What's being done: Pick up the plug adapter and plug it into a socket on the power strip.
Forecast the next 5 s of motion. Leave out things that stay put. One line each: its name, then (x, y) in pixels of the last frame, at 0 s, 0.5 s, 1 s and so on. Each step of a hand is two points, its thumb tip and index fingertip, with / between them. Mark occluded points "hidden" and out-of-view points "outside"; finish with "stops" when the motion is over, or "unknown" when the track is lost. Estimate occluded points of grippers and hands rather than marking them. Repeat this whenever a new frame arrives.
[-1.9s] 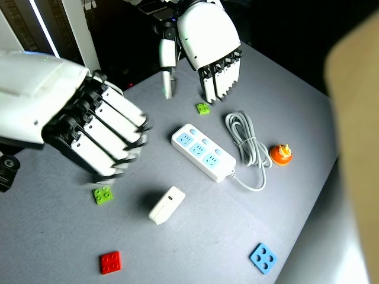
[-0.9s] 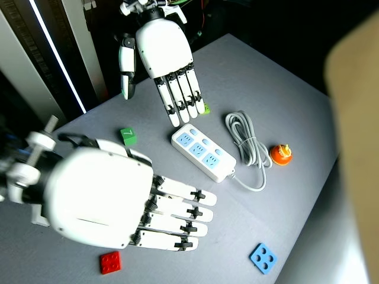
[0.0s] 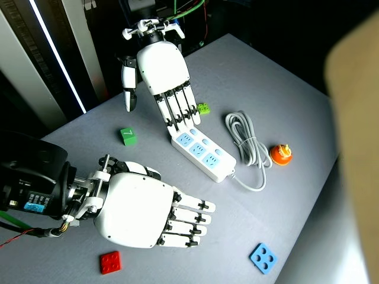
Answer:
white plug adapter: (167, 205) (167, 205) (167, 205) (167, 205) (167, 205) (167, 205) (164, 206) hidden hidden (181, 157) (191, 154)
left robot hand: (159, 177)/(214, 208) (158, 182)/(210, 213) (162, 186)/(213, 216) (168, 185)/(216, 215) (168, 186)/(216, 215) (164, 191)/(201, 211) (159, 194)/(186, 210) (165, 171)/(191, 181) (174, 151)/(198, 156) (179, 144)/(201, 147) (191, 138)/(213, 143)
right robot hand: (129, 111)/(174, 135) (135, 115)/(178, 139) (132, 113)/(177, 134) (133, 117)/(181, 137) (131, 121)/(178, 141) stops

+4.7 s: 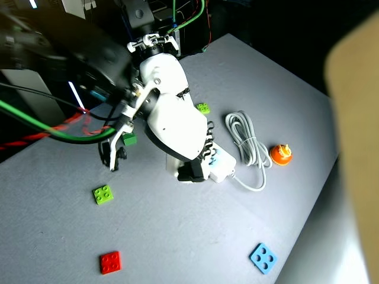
white plug adapter: (181, 157) (198, 153) (210, 152) (210, 154) (211, 155) (215, 156) (213, 158) stops
left robot hand: (181, 141)/(203, 143) (198, 137)/(220, 143) (209, 138)/(230, 145) (209, 141)/(230, 148) (210, 141)/(231, 148) (215, 141)/(237, 148) (213, 144)/(234, 151) (212, 144)/(232, 150) stops

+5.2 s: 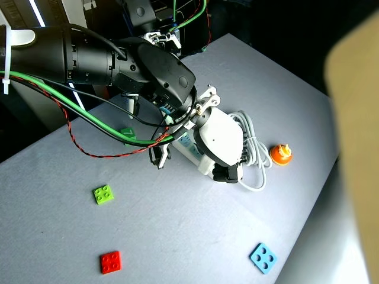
left robot hand: (211, 143)/(231, 149) (210, 144)/(230, 150) (207, 144)/(233, 151) (205, 142)/(243, 152) (203, 130)/(249, 144) (152, 116)/(200, 153) (132, 108)/(184, 146) (133, 117)/(183, 155) (129, 130)/(154, 167) (128, 136)/(147, 167) (127, 142)/(141, 166)
right robot hand: (132, 118)/(177, 140) (132, 118)/(177, 140) (132, 118)/(177, 140) (131, 117)/(177, 140) (132, 117)/(178, 140) (138, 113)/(181, 133) (142, 113)/(186, 133) (151, 114)/(193, 131) (166, 113)/(194, 123) (170, 111)/(193, 116) (175, 109)/(192, 109)

